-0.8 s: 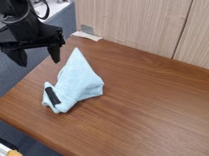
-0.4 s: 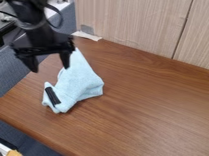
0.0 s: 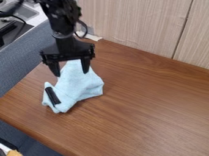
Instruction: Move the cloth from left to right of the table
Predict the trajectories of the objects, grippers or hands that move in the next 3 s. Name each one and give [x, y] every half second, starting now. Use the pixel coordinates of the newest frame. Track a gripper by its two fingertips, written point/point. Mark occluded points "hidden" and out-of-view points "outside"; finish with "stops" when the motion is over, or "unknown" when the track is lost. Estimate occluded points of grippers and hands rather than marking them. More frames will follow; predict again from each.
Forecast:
light blue cloth with black tape: [74, 84] [75, 83] [82, 88] [98, 103] [111, 117] [109, 118] [109, 119]
black robot gripper: [58, 77]/[86, 73] [64, 85]/[89, 81] [74, 95]/[97, 92] [89, 107]/[114, 106] [101, 120]/[128, 121] [98, 111]/[127, 112] [91, 96]/[124, 96]

